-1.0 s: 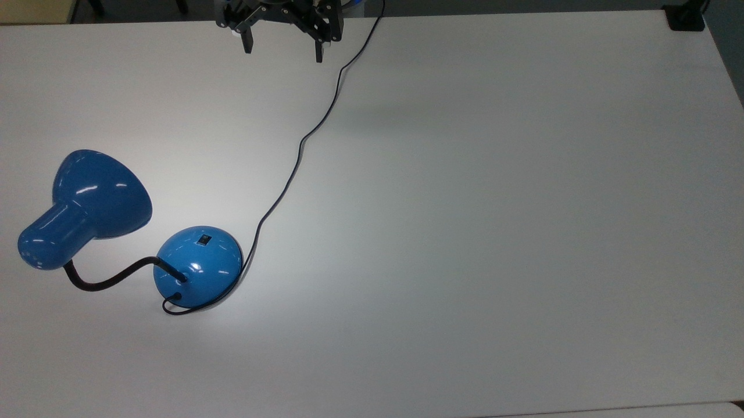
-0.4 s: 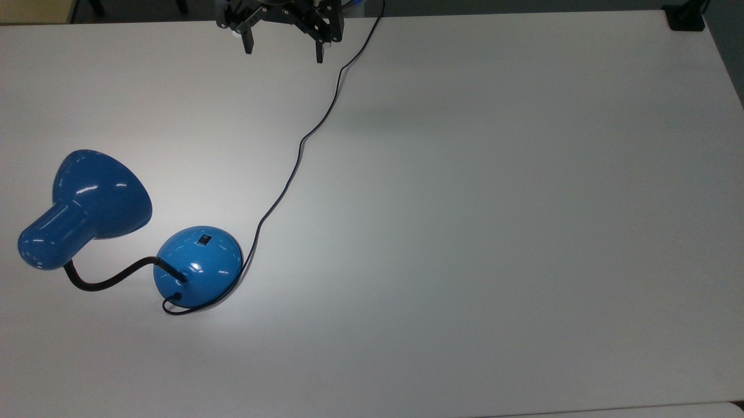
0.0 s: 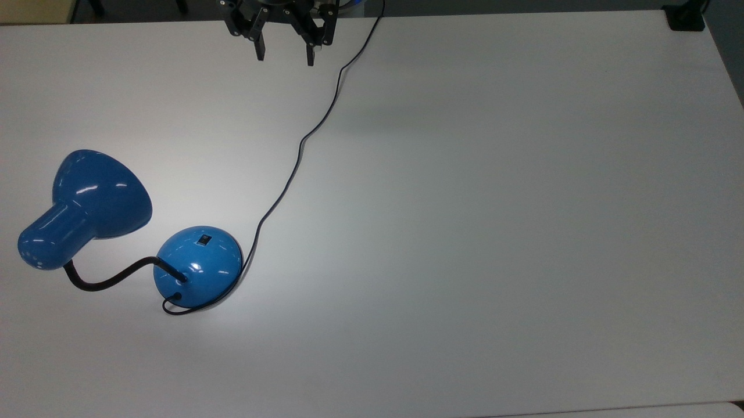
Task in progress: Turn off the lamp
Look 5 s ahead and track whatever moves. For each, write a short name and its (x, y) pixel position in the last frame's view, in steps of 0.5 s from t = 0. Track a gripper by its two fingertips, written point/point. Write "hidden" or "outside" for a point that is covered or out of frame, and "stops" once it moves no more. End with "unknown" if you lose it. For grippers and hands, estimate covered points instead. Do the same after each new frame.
gripper: (263, 56)/(309, 60) (287, 62)/(287, 62) (276, 65)/(277, 65) (236, 123)/(236, 123) (219, 175)/(220, 176) (214, 208)/(214, 208) (206, 223)/(207, 223) (206, 229)/(207, 229) (208, 234)/(209, 234) stops

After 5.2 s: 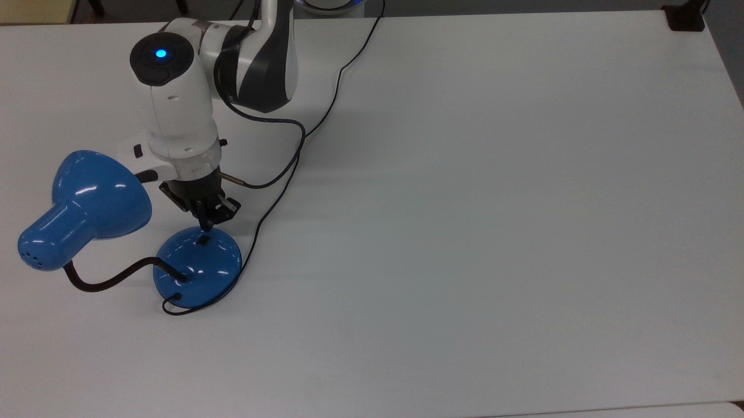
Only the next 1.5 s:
gripper: (209, 226)/(209, 227) (239, 157)/(239, 157) (311, 93)/(312, 93) (279, 72)/(324, 77)

